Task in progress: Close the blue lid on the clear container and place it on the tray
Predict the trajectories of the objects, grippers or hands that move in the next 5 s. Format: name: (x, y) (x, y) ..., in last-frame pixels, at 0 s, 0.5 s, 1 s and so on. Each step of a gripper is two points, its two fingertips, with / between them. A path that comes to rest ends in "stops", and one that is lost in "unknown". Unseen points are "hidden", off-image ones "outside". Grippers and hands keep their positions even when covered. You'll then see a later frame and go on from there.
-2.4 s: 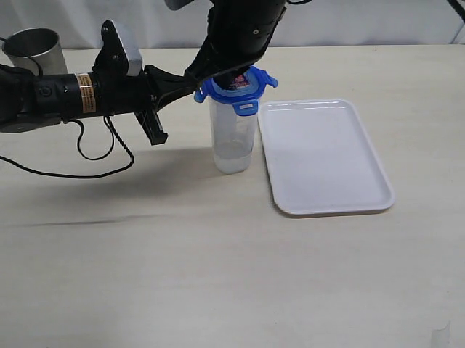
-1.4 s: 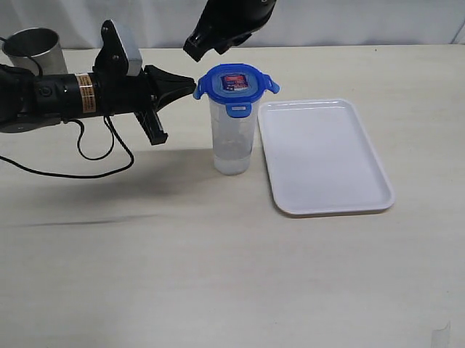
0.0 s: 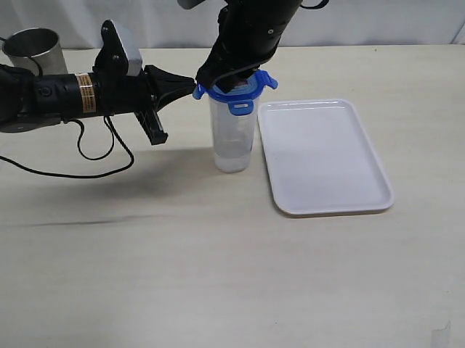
clear plastic container: (234, 123) (234, 123) (234, 123) (234, 123) (234, 123) (234, 123) (234, 123) (234, 123) (232, 123) (227, 120) (215, 122)
blue clip lid: (235, 83) (235, 83) (235, 83) (235, 83) (235, 83) (235, 83) (235, 83) (235, 83) (233, 83) (227, 82) (214, 82)
robot's left gripper: (195, 86)/(195, 86) (184, 80)/(184, 80) (176, 75)/(195, 126) (211, 102)/(230, 150) (239, 104)/(257, 154) (239, 101)/(258, 150) (235, 96)/(257, 142) (235, 93)/(258, 140) (239, 100)/(256, 134) (239, 105)/(254, 136) (241, 113)/(253, 144)
robot's right gripper: (221, 97)/(230, 88) (220, 97)/(230, 88) (220, 97)/(230, 88) (220, 97)/(230, 88) (220, 97)/(230, 88) (220, 97)/(230, 88) (220, 97)/(229, 88) (220, 97)/(229, 88) (219, 96)/(228, 87) (218, 93)/(228, 83) (225, 59)/(235, 48)

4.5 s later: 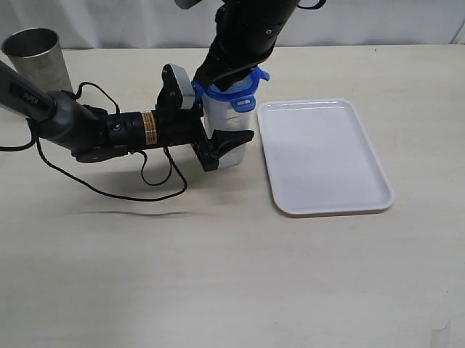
clear plastic container: (228, 120) (216, 122) (210, 124) (210, 127) (210, 128) (208, 124) (206, 120) (204, 119) (206, 120) (211, 124) (212, 126)
blue clip lid: (228, 82) (215, 82) (210, 83) (211, 86) (212, 88) (209, 86) (207, 84) (204, 80) (206, 80) (211, 84) (211, 86)
robot's left gripper: (239, 104)/(254, 136) (241, 113)/(254, 143) (229, 114)/(238, 146) (229, 115)/(237, 147) (229, 115)/(237, 147) (225, 112)/(235, 142) (221, 108)/(232, 136) (217, 105)/(230, 132) (224, 110)/(234, 141) (228, 113)/(237, 145) (228, 114)/(237, 145)
robot's right gripper: (218, 94)/(228, 85) (225, 57)/(235, 46) (219, 97)/(220, 72) (227, 124)/(224, 97) (222, 126)/(219, 100) (219, 130)/(213, 104) (215, 130)/(208, 104) (209, 123)/(203, 99) (192, 124)/(199, 91) (181, 75)/(205, 58) (227, 78)/(254, 72)

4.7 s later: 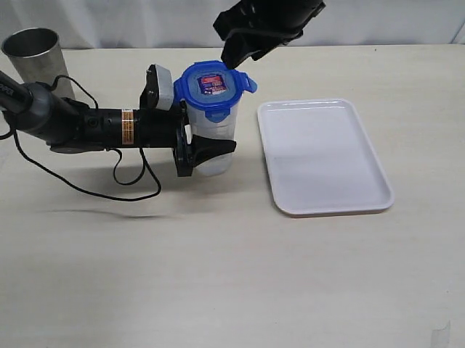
clear plastic container: (213, 126) (211, 125) (208, 124) (204, 123) (204, 120) (206, 119) (213, 121) (213, 122) stops
blue clip lid: (213, 86) (210, 86) (205, 86) (199, 85) (199, 86) (203, 90) (212, 107) (213, 117) (213, 122) (212, 124) (211, 128)
robot's left gripper: (228, 114)/(237, 145) (228, 113)/(237, 145) (225, 112)/(235, 143) (221, 111)/(231, 141) (221, 107)/(232, 138) (224, 105)/(233, 140) (230, 111)/(234, 151) (230, 111)/(232, 152) stops
robot's right gripper: (221, 69)/(248, 60) (223, 92)/(250, 87) (212, 100)/(232, 98) (195, 111)/(218, 111) (201, 105)/(224, 102) (211, 101)/(231, 95) (216, 47)/(235, 27) (231, 89)/(241, 55) (220, 119)/(220, 87) (209, 123)/(208, 93) (207, 132)/(207, 108)

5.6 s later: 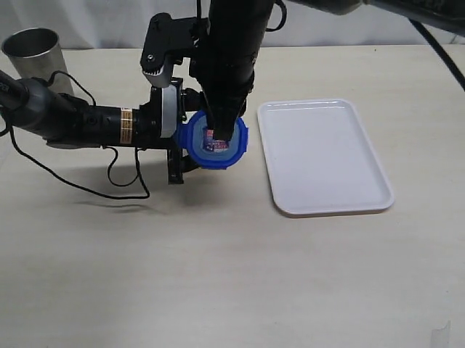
clear plastic container: (214, 129) (210, 124) (206, 124) (200, 128) (196, 126) (201, 124) (203, 124) (203, 124) (202, 125) (206, 123) (208, 118)
blue clip lid: (215, 140) (214, 104) (213, 86) (218, 94) (226, 96) (225, 92) (225, 89) (226, 90) (231, 94) (226, 87) (222, 78)
robot's left gripper: (231, 114)/(230, 159) (226, 103)/(237, 134) (222, 101)/(231, 133) (219, 109)/(227, 141) (215, 113)/(223, 146) (217, 113)/(227, 143) (217, 112)/(227, 143) (217, 111)/(227, 142) (215, 113)/(225, 143) (219, 107)/(229, 137) (219, 105)/(230, 136)
robot's right gripper: (216, 142)/(217, 121) (218, 75)/(231, 61) (207, 73)/(224, 62) (223, 93)/(238, 81) (249, 109)/(263, 97) (255, 55)/(280, 47) (184, 74)/(213, 58) (184, 92)/(211, 76) (196, 106)/(219, 88) (185, 81)/(203, 66) outside

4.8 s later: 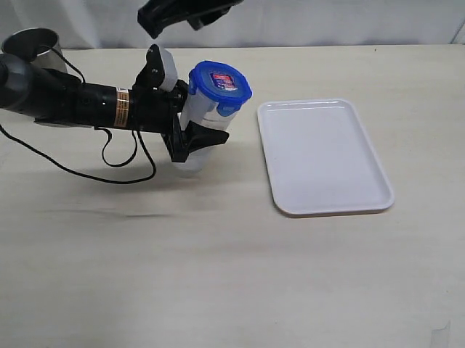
clear plastic container: (206, 123) (212, 110) (214, 107) (216, 104) (215, 102) stops
blue clip lid: (222, 83) (222, 70) (222, 67) (222, 64) (222, 62) stops
robot's left gripper: (219, 107)/(229, 137) (225, 97)/(236, 127) (232, 89)/(241, 123) (232, 88)/(241, 122) (232, 85)/(241, 119) stops
robot's right gripper: (192, 24)/(208, 11) outside (391, 86)/(395, 81) outside outside outside outside outside outside outside outside

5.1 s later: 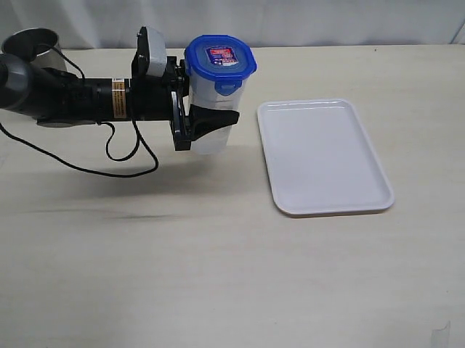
clear plastic container: (215, 100) (215, 100) (215, 100) (236, 94) (262, 88) (275, 73) (284, 59) (320, 65) (355, 70) (369, 85) (352, 114)
blue clip lid: (221, 59) (221, 59) (221, 59) (255, 65) (297, 72) (318, 77) (323, 70) (354, 51) (384, 31) (391, 34) (364, 73)
robot's left gripper: (232, 83)/(241, 116) (231, 83)/(241, 116) (231, 83)/(241, 116) (231, 83)/(241, 116) (272, 76)/(285, 112) (291, 51)/(283, 94) (290, 43)/(261, 76) (296, 49)/(280, 90) (344, 88)/(368, 124) (389, 58)/(417, 92) (353, 102)/(380, 131)

